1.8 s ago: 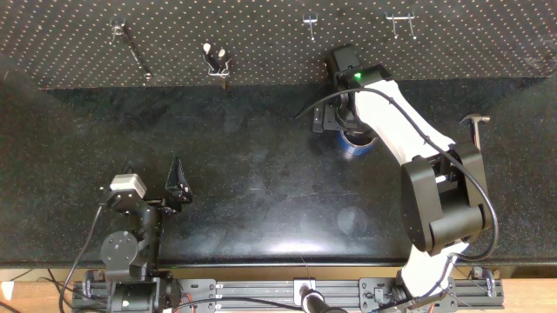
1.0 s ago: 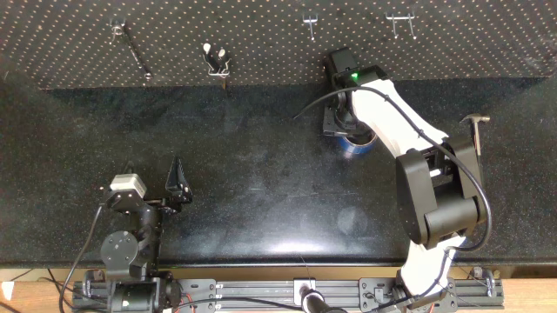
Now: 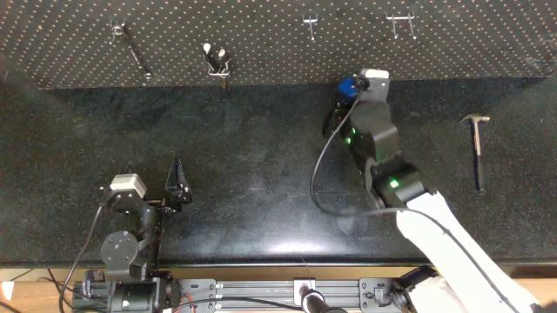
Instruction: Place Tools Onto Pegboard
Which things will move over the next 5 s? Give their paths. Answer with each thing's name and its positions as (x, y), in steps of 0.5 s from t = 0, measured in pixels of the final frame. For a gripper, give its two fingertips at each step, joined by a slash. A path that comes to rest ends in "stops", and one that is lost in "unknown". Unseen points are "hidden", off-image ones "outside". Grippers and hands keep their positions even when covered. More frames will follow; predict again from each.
blue tape roll: (359, 99) (332, 93) (321, 83) (318, 70) (319, 57) (309, 52) (319, 48) (317, 43) (316, 38) stops
robot's right gripper: (330, 88)/(331, 88) (302, 86)/(304, 86) (302, 65)/(304, 65) (286, 63)/(288, 63) (289, 45)/(291, 45) (279, 43)/(281, 43) (290, 35)/(292, 35) (289, 30)/(291, 30) (289, 24)/(291, 24) (287, 24)/(299, 26) (286, 29)/(302, 31)

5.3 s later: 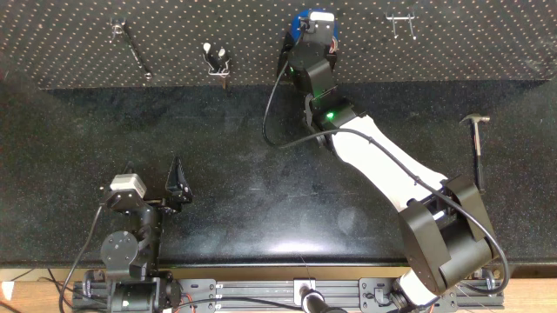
claw hammer with black grip: (477, 150) (477, 150) (477, 150) (477, 150) (477, 150) (477, 150) (477, 150) (477, 150) (475, 145) (471, 133) (466, 121)
robot's right gripper: (285, 32)/(303, 34) (283, 34)/(302, 36) (294, 56)/(314, 57) (372, 108)/(391, 112) (465, 153)/(488, 168) (465, 138)/(501, 157) (465, 148)/(507, 152) (467, 146)/(508, 150) (462, 147)/(502, 149) (477, 149)/(479, 149) (476, 110)/(477, 110)

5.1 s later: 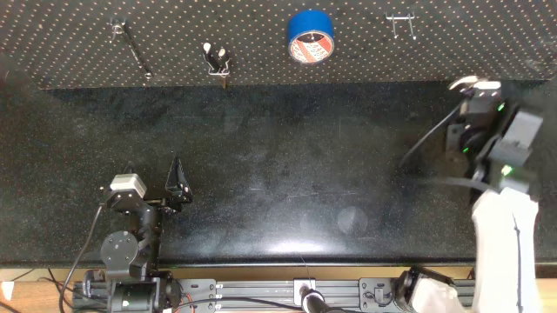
claw hammer with black grip: (466, 118) (443, 124) (423, 95) (408, 66) (399, 56) (399, 48) stops
robot's right gripper: (458, 115)/(460, 115) (436, 126)/(438, 126) (408, 96)/(410, 96) (390, 66)/(391, 66) (388, 62)/(390, 62) (392, 53)/(394, 53) (386, 49)/(399, 48) (371, 55)/(416, 51) (416, 152)/(467, 156) (397, 159)/(442, 161) (392, 158)/(438, 157)

